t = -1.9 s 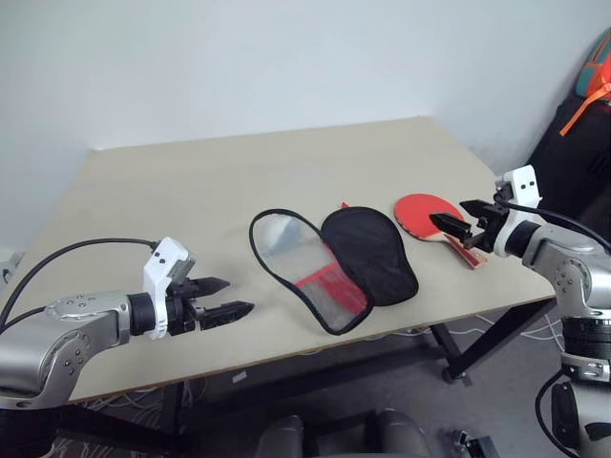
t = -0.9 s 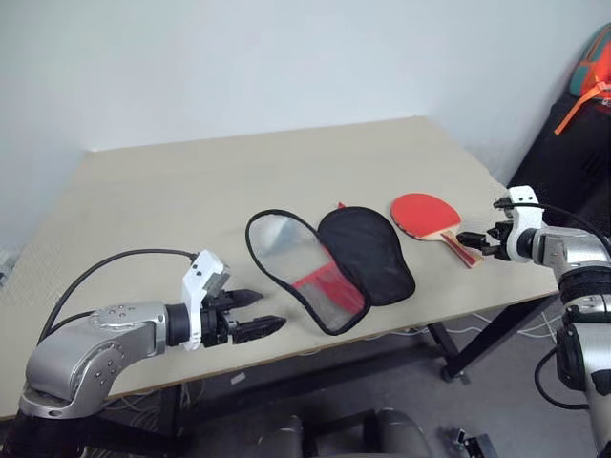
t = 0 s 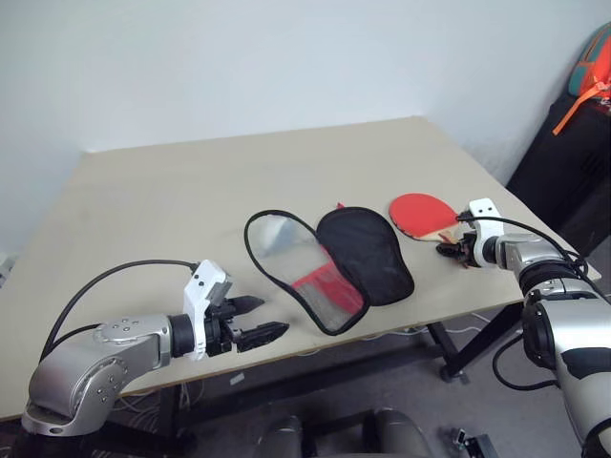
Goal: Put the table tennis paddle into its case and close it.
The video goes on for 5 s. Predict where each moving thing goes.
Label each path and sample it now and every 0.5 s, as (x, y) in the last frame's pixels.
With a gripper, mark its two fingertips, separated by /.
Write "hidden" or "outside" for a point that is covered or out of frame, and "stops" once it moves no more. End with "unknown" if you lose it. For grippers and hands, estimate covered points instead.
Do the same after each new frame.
red table tennis paddle: (430, 224) (420, 223) (426, 219) (392, 225) (358, 231) (355, 237) (355, 239) (356, 242) stops
red and black paddle case: (328, 265) (320, 267) (325, 266) (323, 266) (322, 266) (322, 266) (322, 266) (323, 266) (336, 259) (356, 253) (365, 253)
left gripper: (289, 325)/(265, 302) (289, 324)/(264, 300) (290, 322)/(266, 297) (294, 319)/(271, 294) (298, 317)/(276, 292) (292, 321)/(270, 296) (292, 319)/(270, 294) (295, 313)/(273, 288) (325, 294)/(303, 270) (370, 266)/(346, 246) (371, 268)/(349, 256)
right gripper: (435, 248)/(456, 240) (432, 246)/(445, 240) (436, 242)/(447, 238) (402, 250)/(413, 245) (368, 258)/(380, 252) (367, 266)/(378, 259) (368, 269)/(380, 261) (364, 237)/(379, 236) (398, 156)/(407, 157) (422, 113)/(427, 112) (413, 126)/(418, 125)

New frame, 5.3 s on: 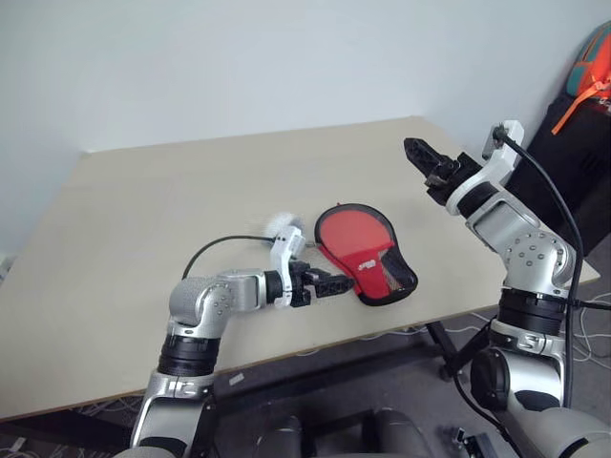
red table tennis paddle: (360, 243) (360, 243) (362, 243) (365, 244) (365, 244) (364, 268) (364, 292) (362, 296) (359, 296) stops
red and black paddle case: (366, 253) (366, 253) (369, 254) (372, 254) (372, 254) (371, 280) (369, 307) (367, 312) (364, 313) stops
blue and white plush zipper charm: (283, 230) (283, 230) (286, 230) (288, 230) (288, 230) (290, 245) (292, 259) stops
left gripper: (355, 281)/(336, 277) (361, 274)/(355, 272) (375, 268)/(370, 266) (376, 271)/(372, 268) (372, 279)/(368, 276) (368, 309)/(364, 307) (364, 340)/(359, 337) (362, 339)/(357, 336) (334, 321)/(330, 318) (306, 273)/(301, 270) (293, 246)/(285, 243)
right gripper: (404, 140)/(409, 138) (407, 144)/(412, 142) (407, 153)/(412, 150) (410, 153)/(415, 151) (415, 153)/(420, 150) (406, 158)/(411, 155) (397, 163)/(402, 160) (389, 172)/(394, 169) (362, 206)/(381, 200) (339, 249)/(366, 236) (333, 273)/(351, 260)

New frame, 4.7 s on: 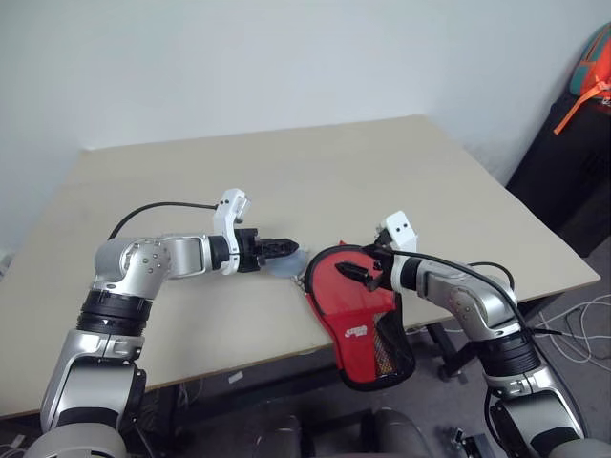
blue and white plush zipper charm: (285, 260) (288, 260) (292, 261) (296, 258) (301, 252) (311, 238) (328, 228) (347, 221) (358, 229) (360, 237) (352, 236)
left gripper: (300, 246)/(295, 244) (288, 245)/(279, 241) (310, 261)/(289, 248) (313, 259)/(295, 247) (317, 252)/(302, 241) (325, 236)/(312, 226) (342, 227)/(329, 218) (361, 220)/(348, 211) (370, 234)/(360, 222) (373, 245)/(362, 231) (367, 242)/(352, 227)
right gripper: (335, 265)/(361, 249) (331, 278)/(345, 268) (332, 277)/(346, 268) (337, 279)/(347, 272) (340, 282)/(348, 275) stops

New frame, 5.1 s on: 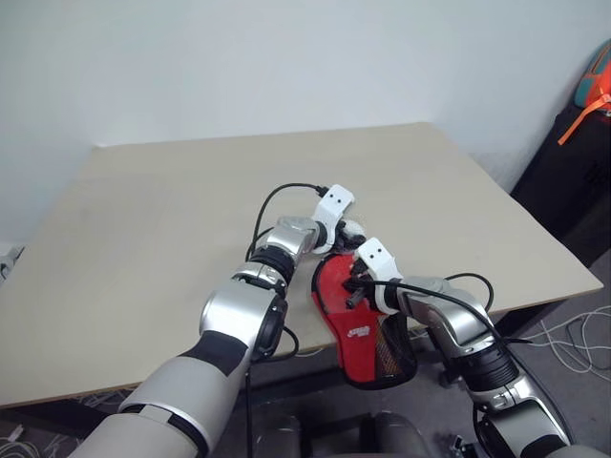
blue and white plush zipper charm: (350, 236) (347, 233) (354, 222) (366, 217) (382, 223) (398, 235) (396, 246) (393, 252) (390, 256) stops
left gripper: (366, 240)/(350, 226) (357, 232)/(346, 222) (362, 220)/(352, 213) (375, 215)/(363, 208) (394, 223)/(381, 214) (411, 238)/(397, 226) (392, 217)/(377, 204) (362, 183)/(348, 169) (340, 224)/(332, 205) (366, 300)/(362, 274) (367, 294)/(359, 271)
right gripper: (342, 284)/(350, 277) (343, 283)/(351, 277) (344, 284)/(353, 277) (346, 284)/(353, 277) (345, 285)/(353, 277) (345, 285)/(353, 278) (341, 283)/(350, 276) (338, 280)/(347, 274) (344, 257)/(356, 249) (363, 215)/(384, 204) (367, 218)/(390, 209)

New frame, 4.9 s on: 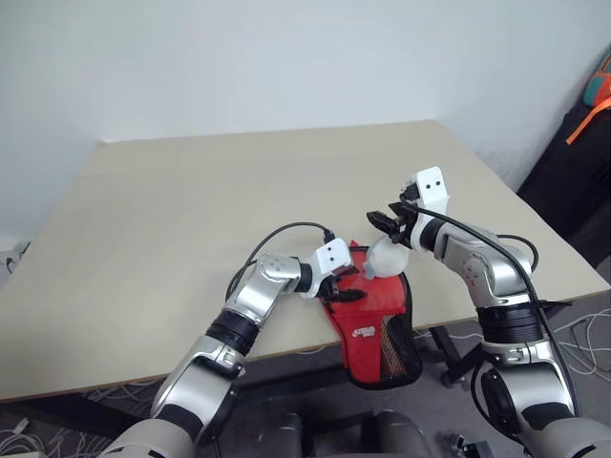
red table tennis paddle: (366, 298) (366, 298) (367, 298) (372, 300) (376, 301) (379, 302) (382, 302) (385, 304) (387, 305) (391, 306) (394, 308)
red and black paddle case: (369, 315) (369, 315) (371, 316) (374, 317) (378, 318) (380, 319) (383, 319) (386, 321) (387, 323) (391, 324) (394, 326)
blue and white plush zipper charm: (387, 258) (386, 260) (387, 262) (404, 264) (417, 265) (432, 256) (465, 280) (481, 325) (479, 352) (490, 373) (499, 419)
left gripper: (368, 294)/(359, 271) (367, 297)/(358, 273) (367, 298)/(358, 274) (371, 300)/(361, 277) (375, 302)/(366, 278) (376, 302)/(367, 278) (378, 303)/(368, 279) (380, 305)/(371, 281) (381, 307)/(373, 282) (384, 308)/(376, 284) (386, 310)/(378, 287)
right gripper: (367, 214)/(388, 204) (368, 236)/(398, 228) (377, 251)/(400, 242) (397, 259)/(416, 250) (412, 260)/(430, 251) (429, 250)/(444, 243) (462, 275)/(478, 264) (476, 322)/(486, 305) (477, 350)/(483, 330) (489, 374)/(494, 350) (502, 428)/(499, 400)

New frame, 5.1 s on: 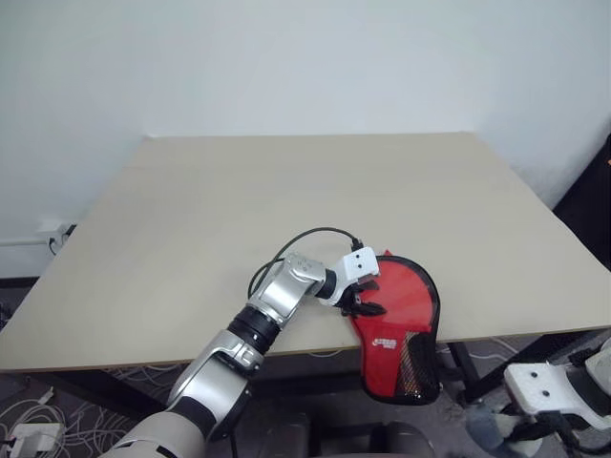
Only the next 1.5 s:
blue and white plush zipper charm: (500, 429) (488, 438) hidden hidden
left gripper: (387, 311)/(379, 287) (388, 313)/(380, 289) (370, 303)/(361, 281) (351, 282)/(344, 264)
right gripper: (505, 440)/(500, 411) (499, 454)/(481, 417) (462, 370)/(457, 335) (428, 293)/(435, 261)

